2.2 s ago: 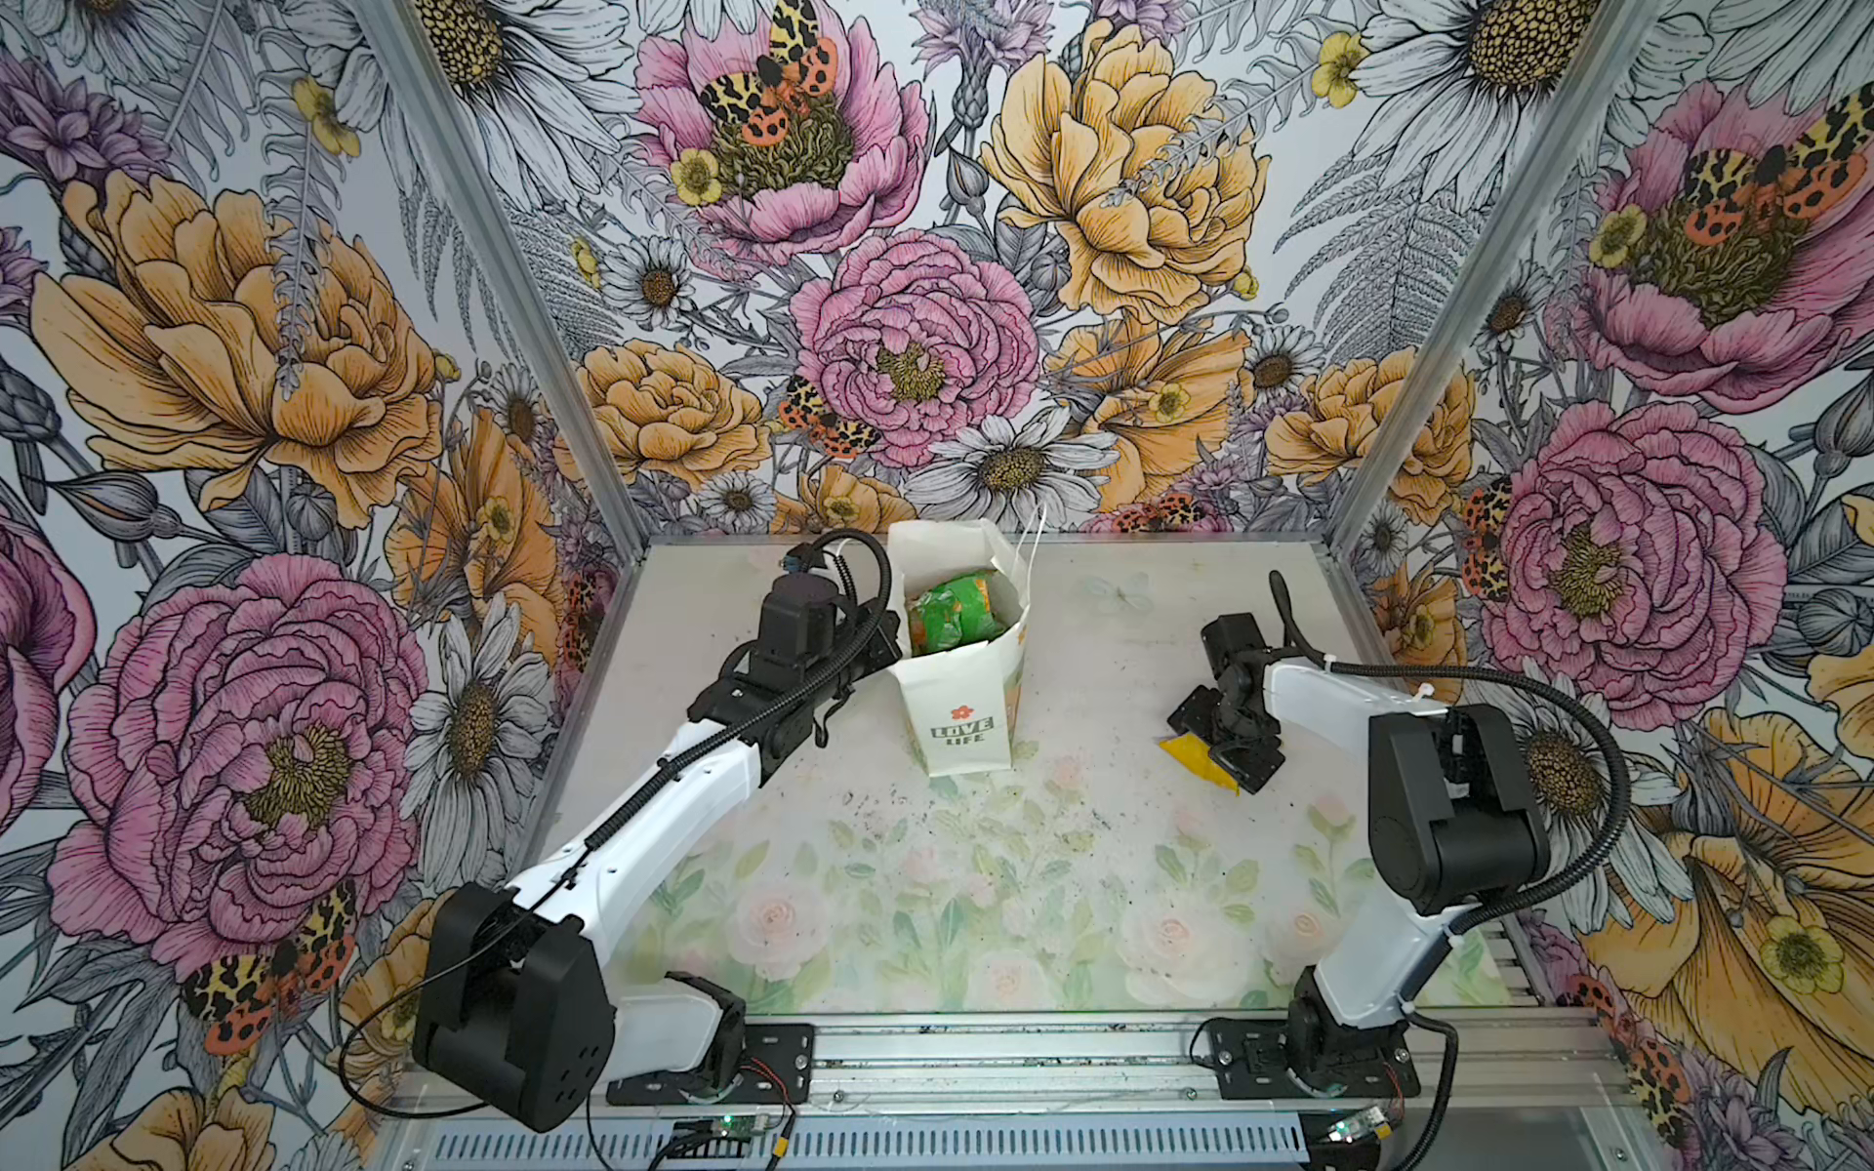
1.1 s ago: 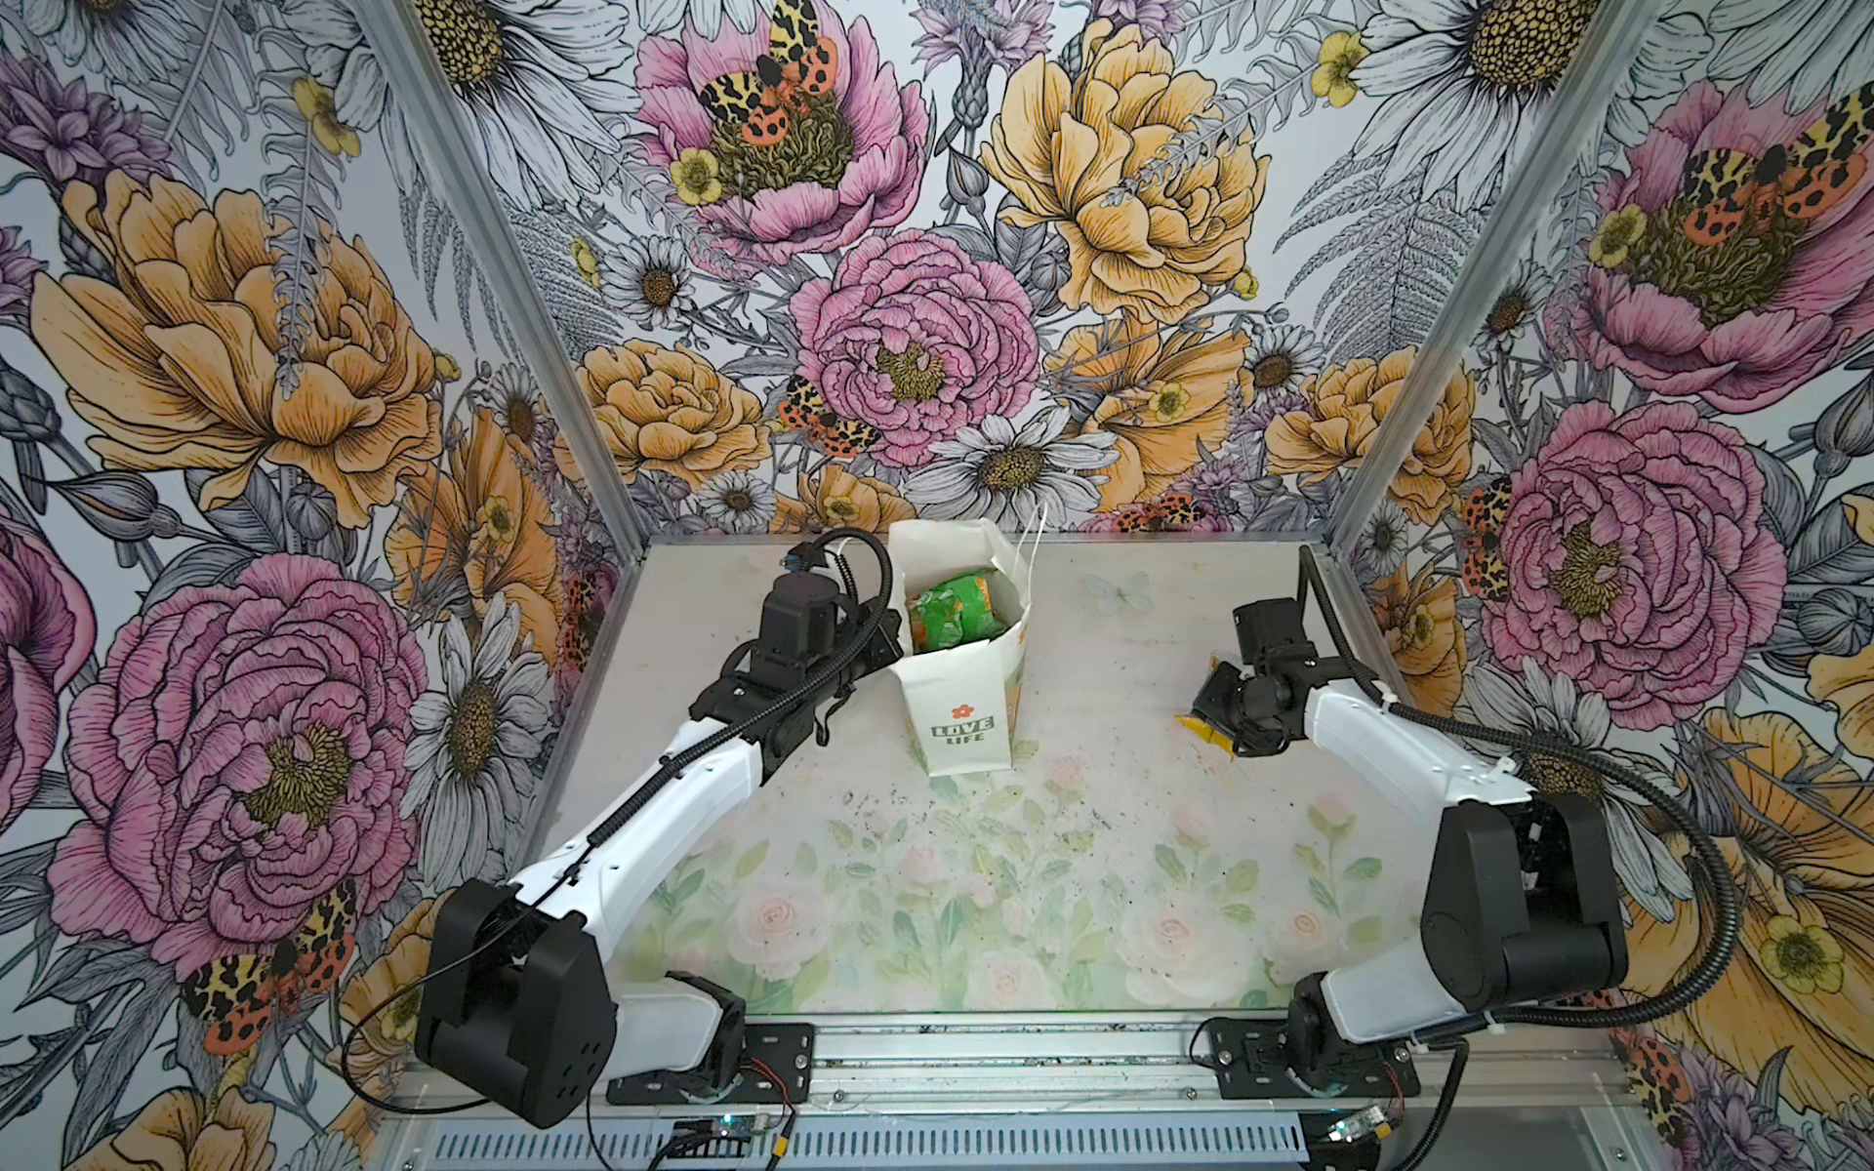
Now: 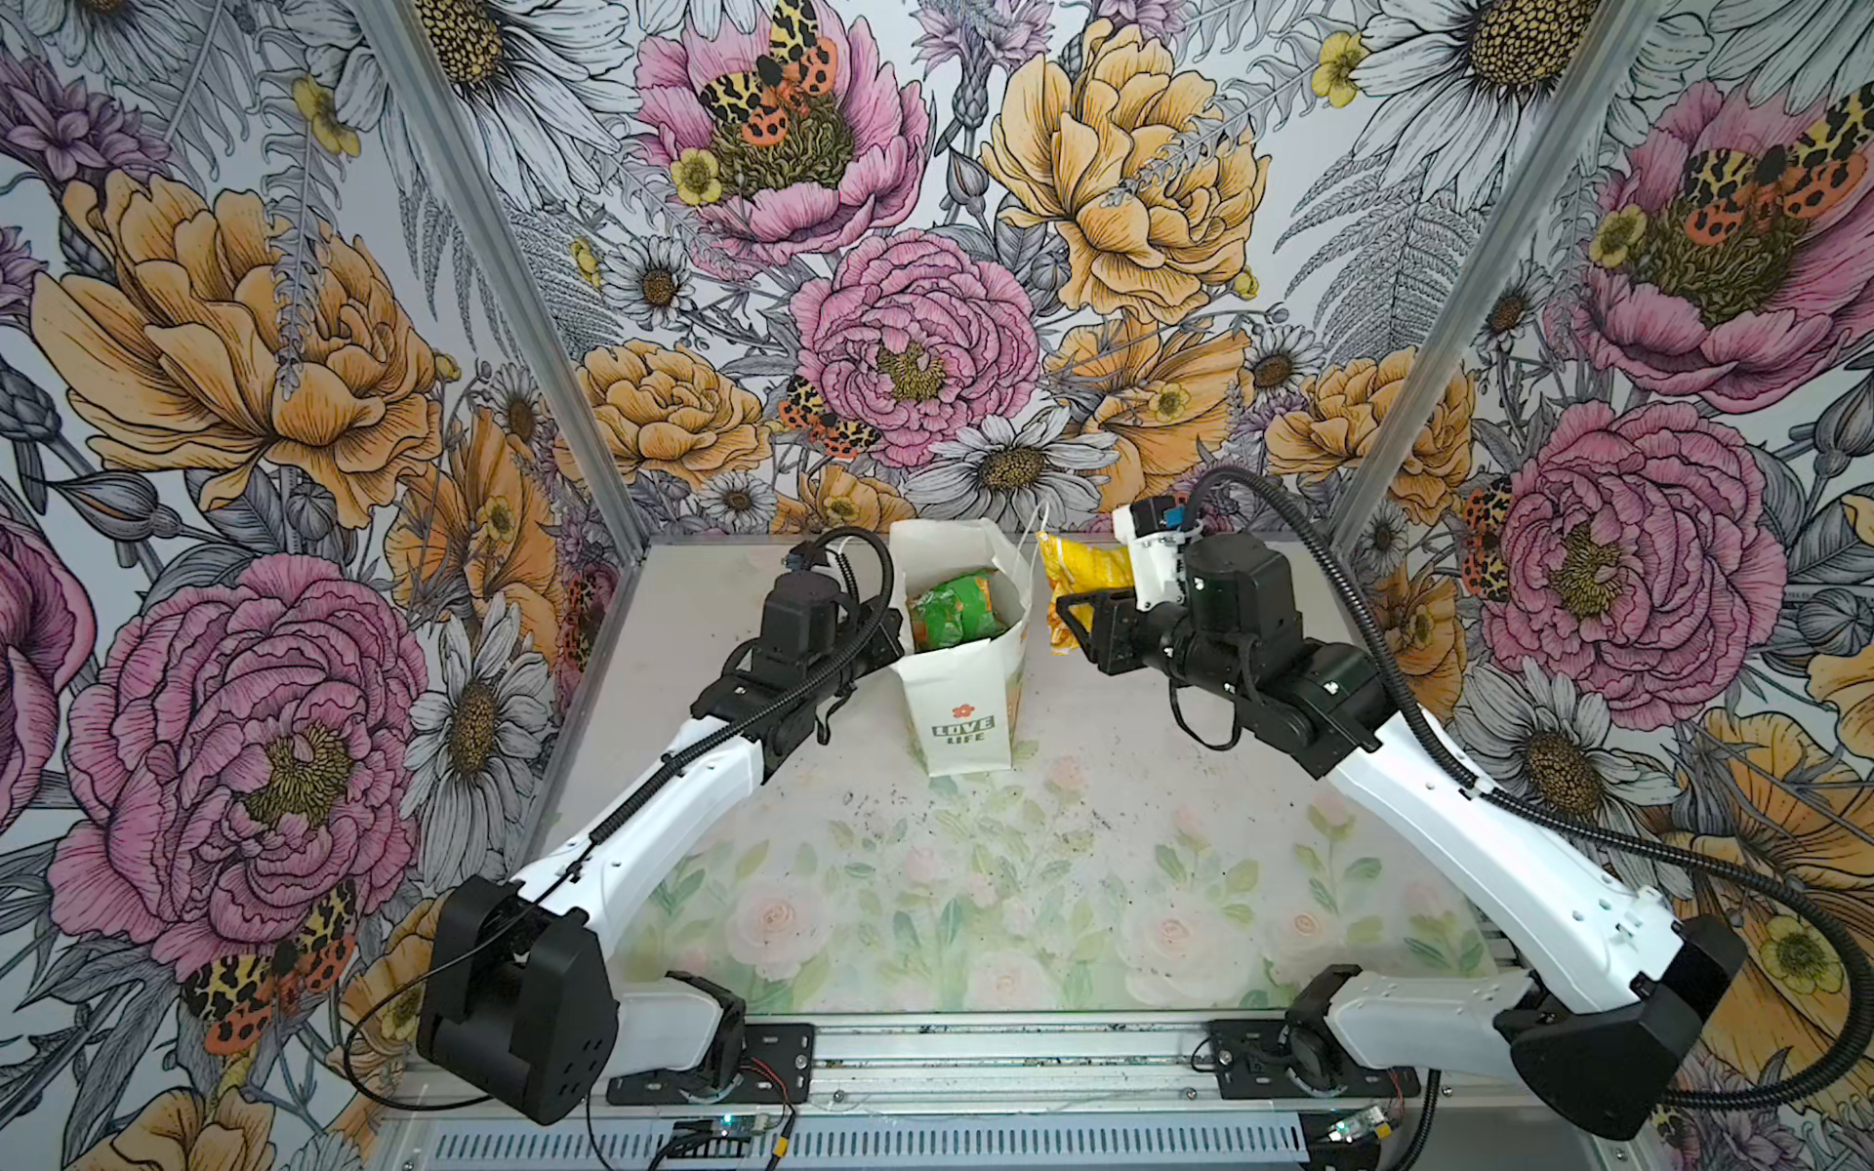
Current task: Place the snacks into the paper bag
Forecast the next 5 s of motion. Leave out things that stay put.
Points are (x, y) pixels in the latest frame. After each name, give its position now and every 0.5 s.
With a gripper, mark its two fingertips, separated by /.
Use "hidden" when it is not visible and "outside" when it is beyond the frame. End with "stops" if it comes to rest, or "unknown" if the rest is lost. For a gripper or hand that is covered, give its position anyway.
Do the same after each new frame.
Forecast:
yellow snack packet: (1083, 585) (1006, 573) (960, 554) (938, 564) (929, 583) (931, 599) (935, 608) (939, 619) stops
robot's right gripper: (1059, 604)/(1087, 600) (991, 587)/(1018, 577) (946, 562)/(973, 554) (930, 580)/(955, 572) (916, 597)/(941, 588) (922, 615)/(948, 605) (927, 627)/(953, 618) (933, 637)/(972, 625) (936, 636)/(981, 622) (939, 599)/(986, 584) (920, 612)/(965, 599)

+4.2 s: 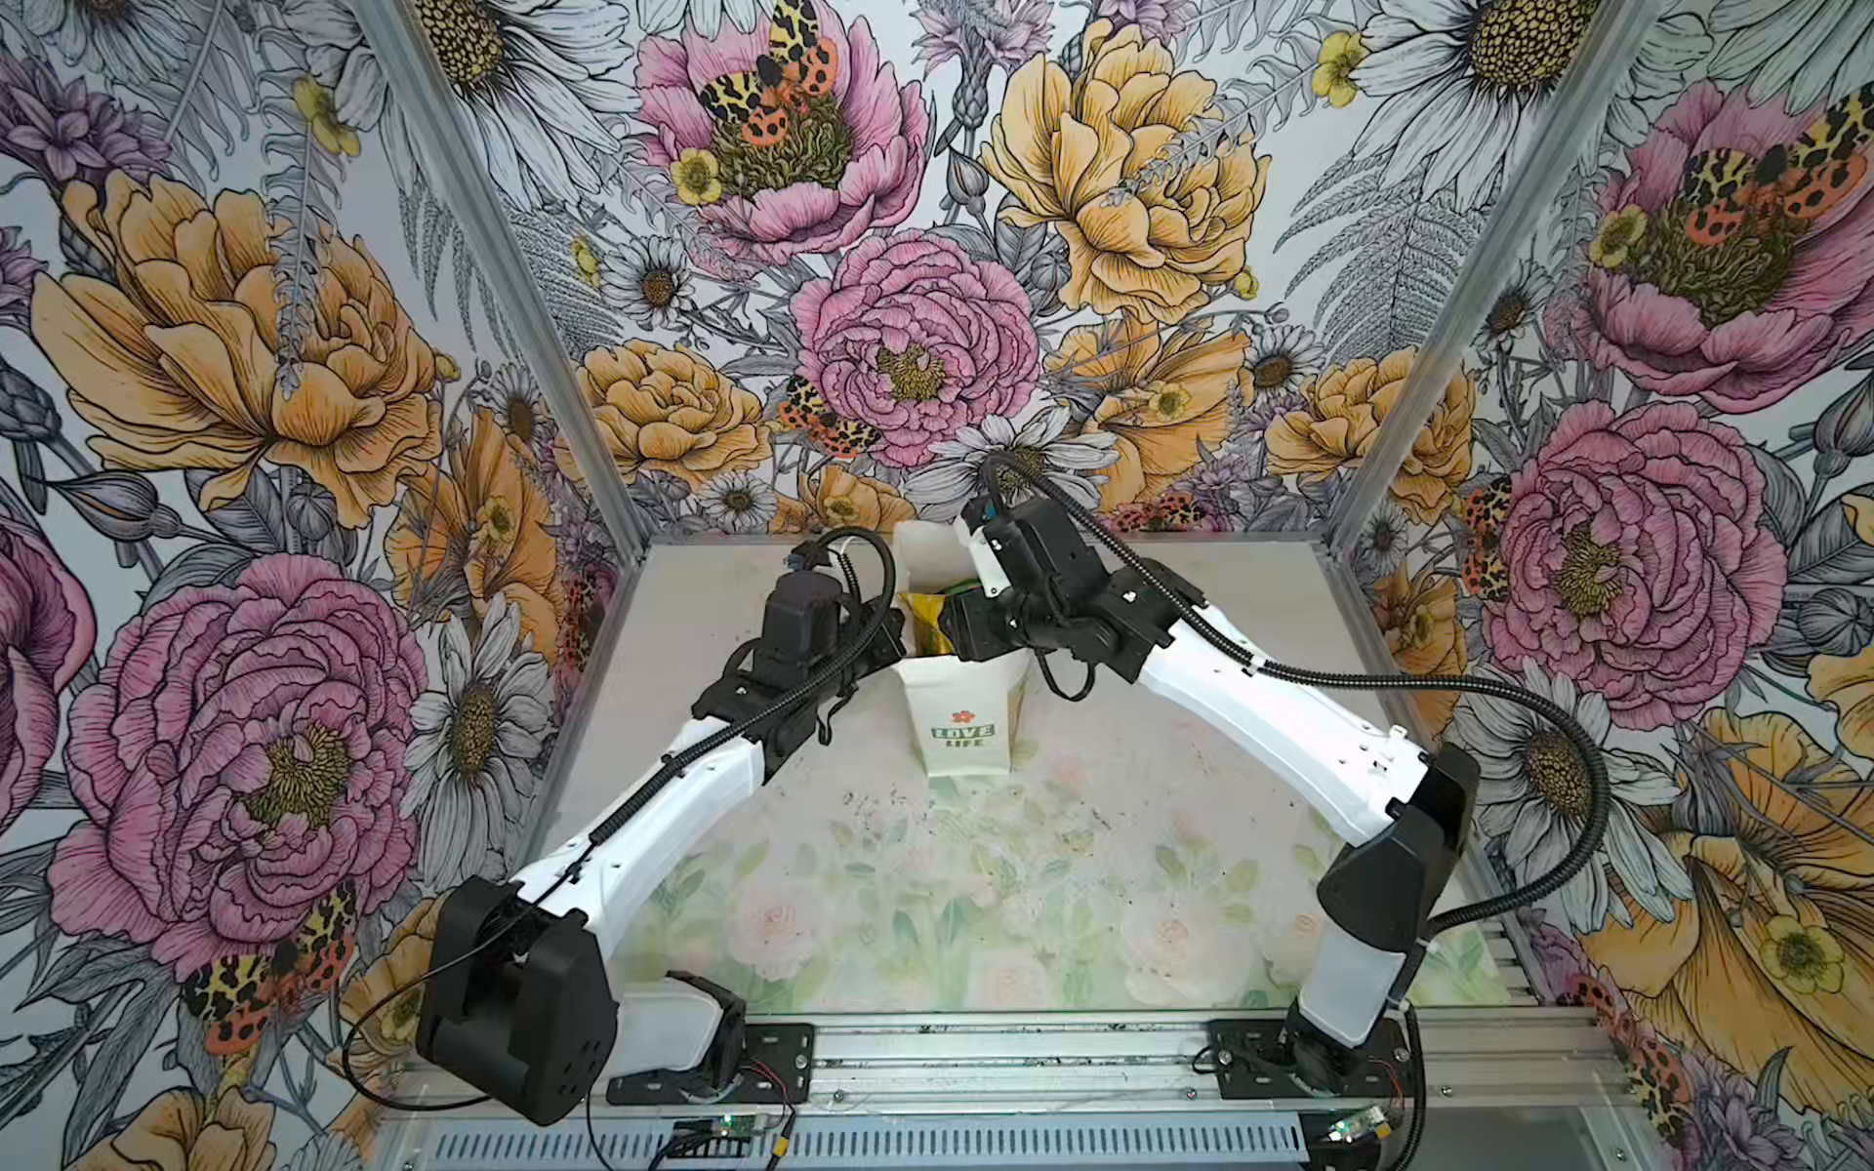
robot's left gripper: (899, 616)/(901, 616) (899, 616)/(901, 616) (889, 612)/(906, 604) (878, 601)/(897, 593) (865, 600)/(885, 591) (850, 592)/(878, 579) (819, 591)/(856, 576) (781, 598)/(848, 575) (763, 616)/(835, 592) (730, 625)/(810, 605) (697, 654)/(783, 642)
robot's right gripper: (940, 624)/(987, 609) (934, 600)/(981, 585) (913, 620)/(957, 607) (919, 619)/(959, 613) (918, 624)/(958, 619) (936, 589)/(981, 571) (1061, 562)/(1116, 537) (1169, 605)/(1229, 592) (1210, 657)/(1271, 653) (1228, 677)/(1287, 680) (1225, 679)/(1283, 684)

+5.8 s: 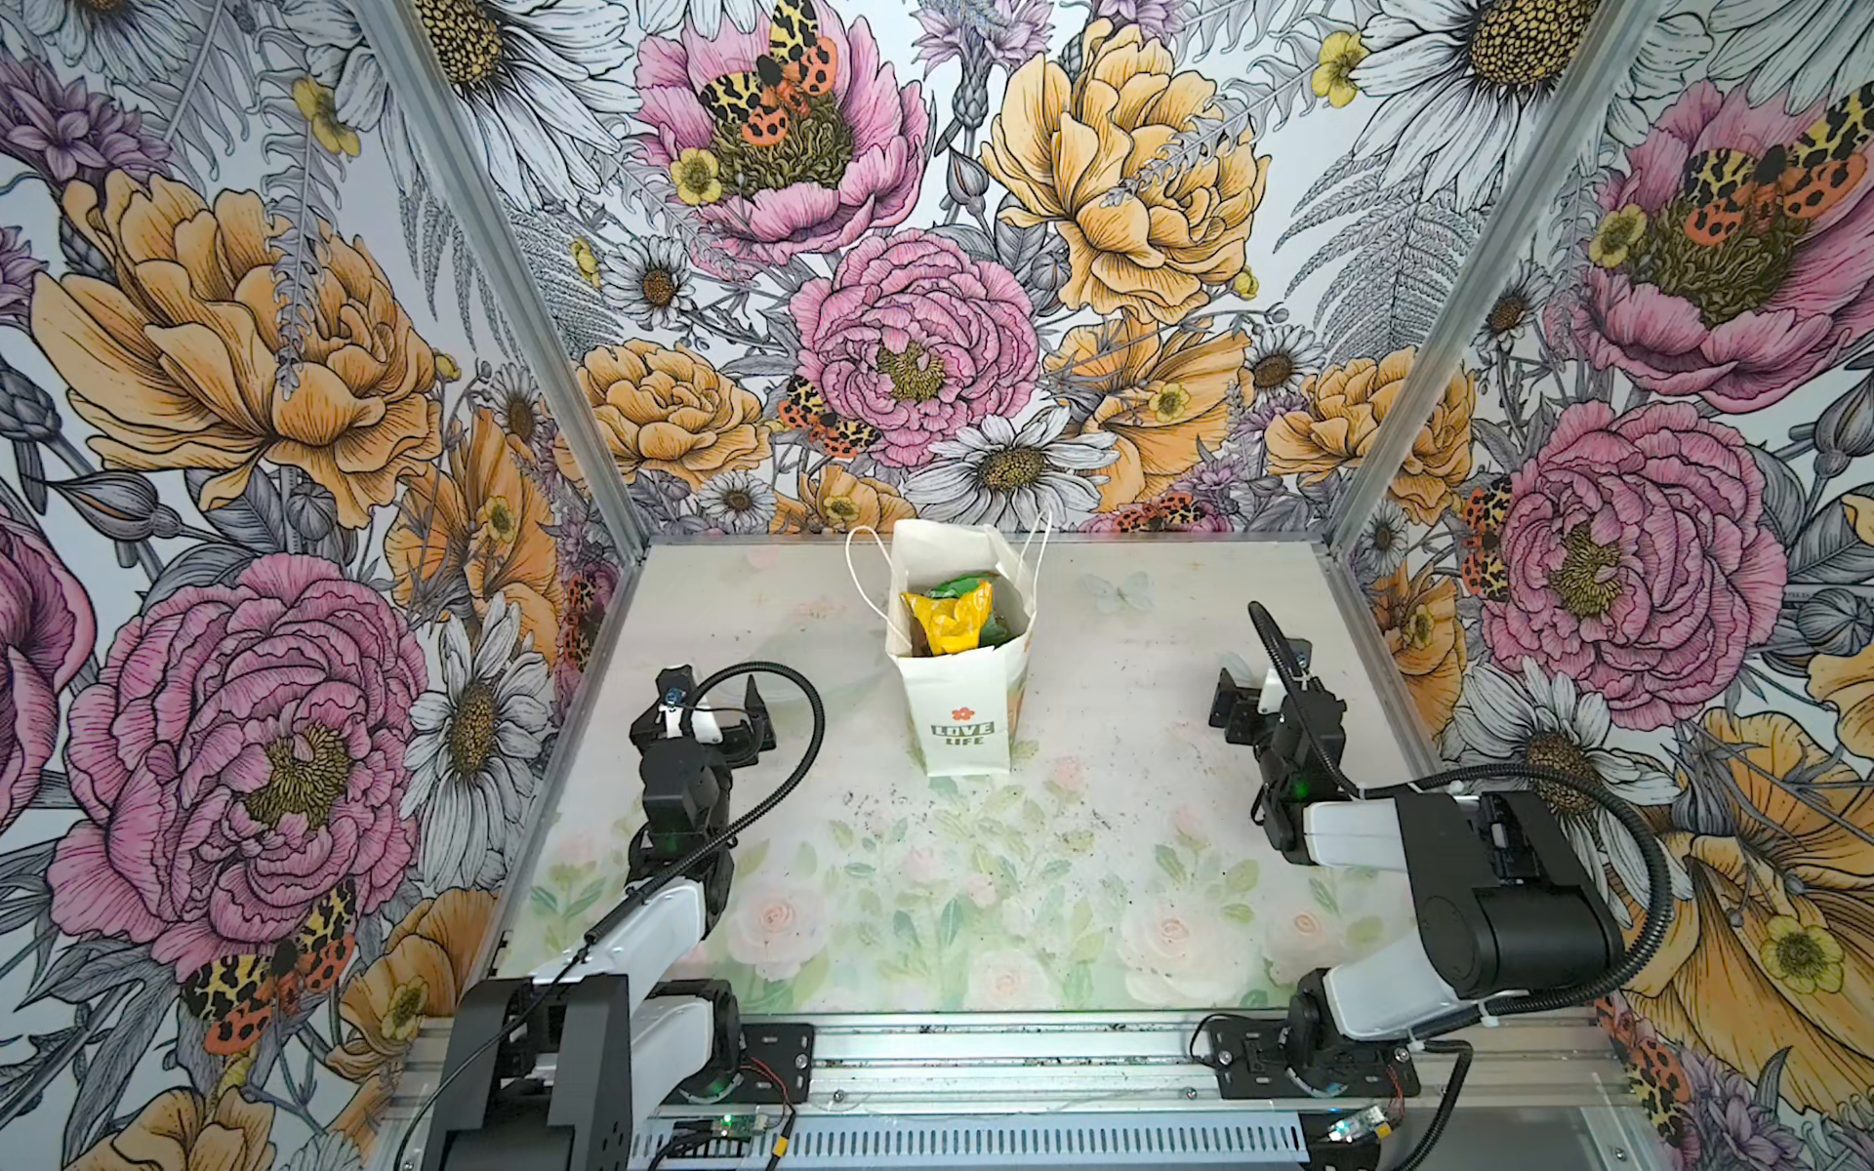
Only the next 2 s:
robot's left gripper: (670, 695)/(750, 682) (687, 694)/(764, 683) (699, 673)/(772, 662) stops

